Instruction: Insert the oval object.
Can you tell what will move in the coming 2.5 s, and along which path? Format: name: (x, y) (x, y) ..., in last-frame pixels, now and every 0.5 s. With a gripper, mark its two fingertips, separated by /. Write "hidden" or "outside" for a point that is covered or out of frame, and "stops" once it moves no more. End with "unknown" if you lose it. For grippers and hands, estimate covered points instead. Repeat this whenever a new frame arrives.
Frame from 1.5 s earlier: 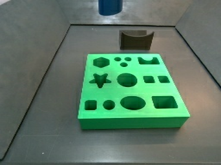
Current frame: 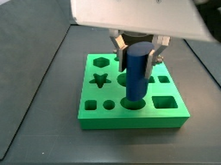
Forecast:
blue oval peg: (138, 71) (138, 76) (132, 81) (129, 85) (132, 87) (135, 96)
gripper: (145, 73)/(124, 68) (140, 79)/(124, 70) (128, 85)/(118, 74) (123, 88)/(118, 76) (127, 88)/(122, 75) (134, 101)/(129, 88)

